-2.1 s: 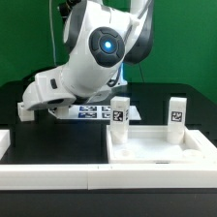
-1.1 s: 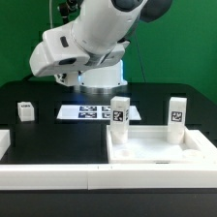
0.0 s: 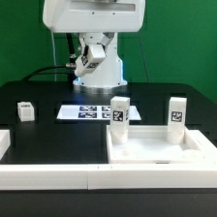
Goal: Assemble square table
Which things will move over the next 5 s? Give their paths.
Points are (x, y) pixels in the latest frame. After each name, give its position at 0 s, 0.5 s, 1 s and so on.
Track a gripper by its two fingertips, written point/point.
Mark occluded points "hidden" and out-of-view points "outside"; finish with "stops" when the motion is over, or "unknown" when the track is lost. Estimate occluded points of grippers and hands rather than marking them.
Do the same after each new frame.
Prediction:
white table leg: (90, 60) (130, 50) (141, 52) (166, 66) (186, 74) (177, 83) (169, 93) (166, 93) (179, 101) (186, 114) (189, 118)
gripper: (85, 54)/(97, 53) (126, 43)/(140, 43) (126, 36)/(140, 37) (163, 56)/(177, 57) (177, 62)/(192, 62) (156, 75)/(170, 74) (159, 82)/(175, 80) (156, 81)/(172, 81) (170, 90)/(187, 89) (176, 102)/(193, 101) (179, 104)/(195, 103)

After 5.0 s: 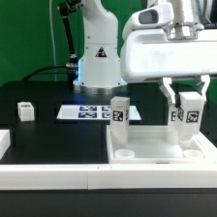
white table leg: (189, 118) (195, 126) (195, 130) (192, 131) (191, 131) (191, 131) (191, 131) (191, 131) (191, 131) (192, 132) (194, 133)
gripper: (179, 104)/(195, 103) (185, 113)/(203, 112) (185, 118)/(202, 117) (186, 121)/(203, 119) (175, 121)/(213, 119) (175, 122)/(213, 119) (169, 119)/(208, 115) (174, 125)/(213, 118) (170, 125)/(209, 118) (181, 122)/(199, 120) (185, 122)/(201, 124)

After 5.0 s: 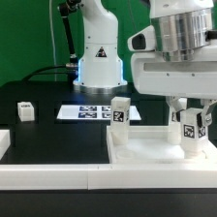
white table leg: (194, 133) (197, 134) (200, 135) (199, 135) stops
gripper: (185, 122)/(201, 124) (188, 122)/(199, 125) (198, 123)/(203, 127) (182, 124)/(212, 128) (187, 119)/outside (192, 121)/outside (195, 120)/(213, 122) (206, 120)/(214, 124) (189, 121)/outside (180, 123)/outside (182, 129)/outside

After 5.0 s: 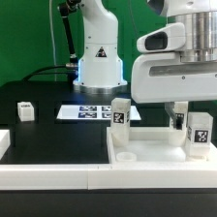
gripper: (182, 129)/outside (189, 128)/(209, 129) (191, 127)/(201, 130) (193, 126)/(201, 130) (180, 126)/outside (173, 128)/(215, 127) (185, 127)/(205, 128) (189, 126)/(206, 129) (196, 126)/(204, 131) (185, 123)/(206, 130) (181, 124)/outside

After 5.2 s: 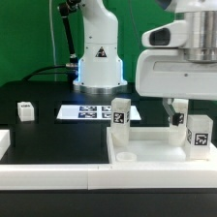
gripper: (180, 125)/outside (182, 130)/outside (191, 130)/(211, 132) (191, 129)/(204, 133) (194, 128)/(202, 133) (202, 129)/(198, 133) (203, 129)/(199, 135) (200, 126)/(214, 138) (185, 126)/outside (192, 128)/(213, 133) (200, 128)/(206, 134)

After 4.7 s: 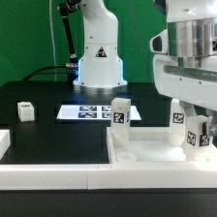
white table leg: (198, 140) (200, 140) (194, 139) (193, 139) (191, 139) stops
white square tabletop: (156, 149) (156, 147) (154, 145) (153, 146) stops
white table leg: (121, 122) (121, 120) (121, 116) (120, 118) (119, 120) stops
gripper: (196, 128)/(208, 133) (203, 128)/(205, 134) (200, 128)/(199, 134) (197, 120)/(195, 130) (169, 81)/(167, 85) (166, 82)/(163, 86) (125, 77)/(131, 78) (114, 81)/(133, 81) (78, 90)/(106, 90) (46, 93)/(78, 93) (30, 96)/(63, 96)

